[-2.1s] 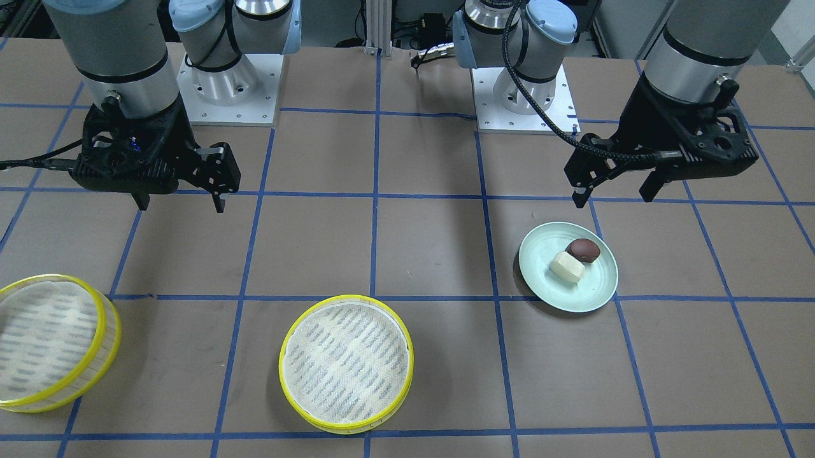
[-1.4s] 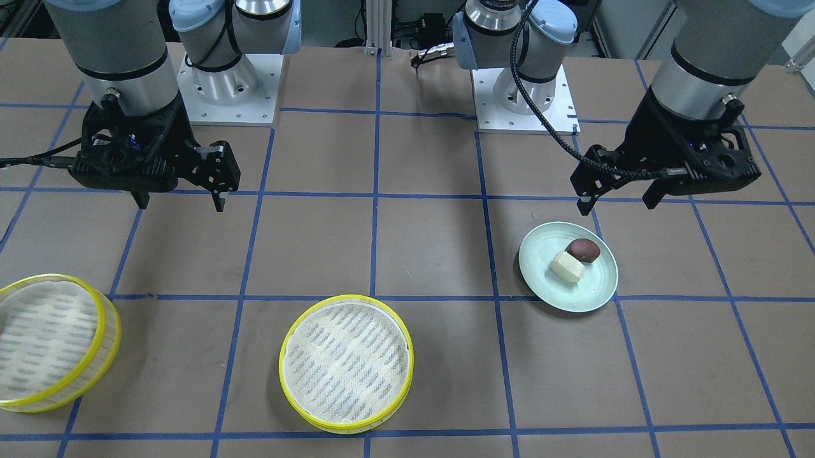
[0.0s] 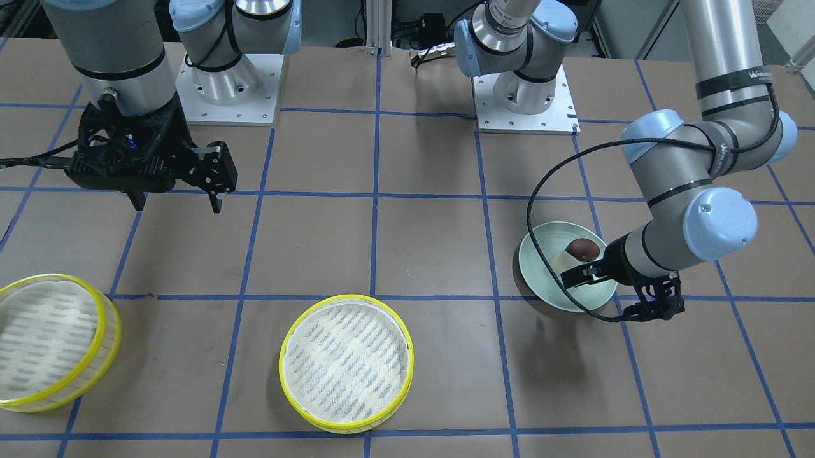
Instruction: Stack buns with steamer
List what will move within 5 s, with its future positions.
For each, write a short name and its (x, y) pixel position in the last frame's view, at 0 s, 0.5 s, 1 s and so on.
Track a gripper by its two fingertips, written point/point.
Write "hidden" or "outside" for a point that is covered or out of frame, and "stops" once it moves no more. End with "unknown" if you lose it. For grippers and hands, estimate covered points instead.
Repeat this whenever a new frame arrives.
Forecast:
white bun: (567, 267) (567, 267) (566, 276) (564, 291) (559, 306) (497, 323) (436, 340) (386, 356) (383, 369) (380, 381) (379, 385)
yellow-rimmed steamer tray: (48, 342) (48, 342) (48, 342) (48, 342) (48, 342) (49, 342) (50, 341) (61, 339) (107, 331) (153, 322) (206, 329)
robot's left gripper: (604, 275)/(563, 285) (591, 267)/(553, 276) (570, 268)/(563, 269) (579, 278)/(578, 278) (568, 303)/(567, 303) (469, 332)/(468, 332) (406, 349)/(405, 349) (384, 350)/(381, 351) (427, 347)/(392, 360) (489, 337)/(448, 355) (572, 303)/(529, 317)
robot's right gripper: (210, 215)/(138, 214) (111, 269)/(37, 277) outside outside outside outside outside outside outside (62, 307)/(56, 307) (133, 315)/(128, 315)

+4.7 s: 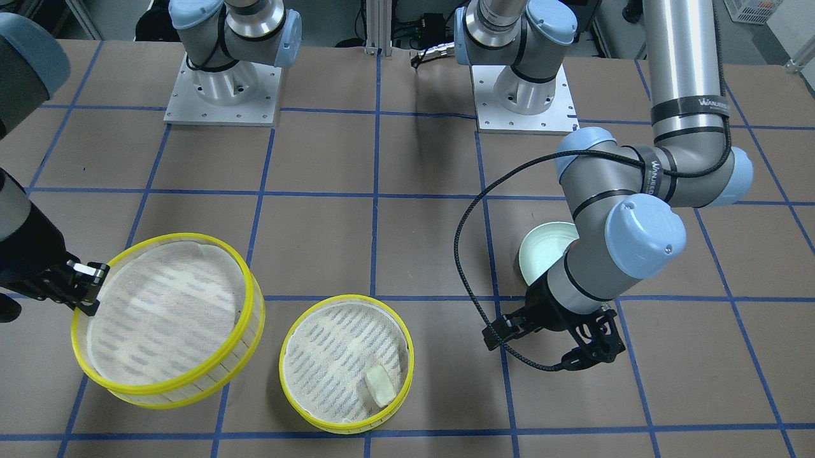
brown bun: hidden (583, 249) (583, 249) (584, 250) (589, 256) (595, 261) (598, 267) (571, 290) (520, 310) (428, 325) (376, 337)
yellow-rimmed steamer tray: (168, 319) (225, 334) (288, 342) (340, 348) (342, 350) (344, 353) stops
robot's left gripper: (524, 329)/(483, 346) (588, 293)/(546, 304) (601, 265)/(561, 272) (592, 244)/(553, 250) (591, 243)/(553, 249) (591, 252)/(572, 255) (604, 271)/(596, 273) (593, 298)/(588, 300) (507, 323)/(502, 326) (403, 330)/(398, 333) (380, 339)/(365, 347)
robot's right gripper: (92, 309)/(86, 309) (164, 318)/(159, 317) (258, 320)/(254, 319) (277, 344)/(273, 343) (273, 346)/(268, 345) (277, 338)/(273, 337) (285, 336)/(281, 335) (297, 337)/(266, 329) (266, 297)/(206, 289) (188, 200)/(117, 200) (183, 168)/(113, 168)

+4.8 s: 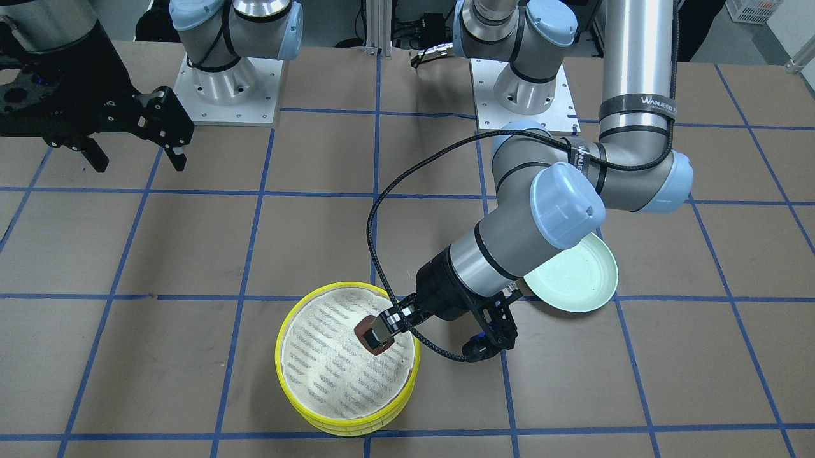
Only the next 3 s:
brown bun: (372, 335) (383, 341) (393, 347) (373, 346) (354, 345) stops
robot's left gripper: (380, 336)/(372, 340) (394, 337)/(358, 353) (453, 336)/(406, 350) (601, 294)/(545, 304) (641, 220)/(581, 231) (617, 194)/(558, 201) (613, 192)/(554, 198)
robot's right gripper: (181, 170)/(110, 171) (196, 168)/(127, 166) (208, 173)/(141, 168) (210, 179)/(142, 174) (210, 191)/(144, 186) (197, 192)/(129, 184) (194, 195)/(126, 186)

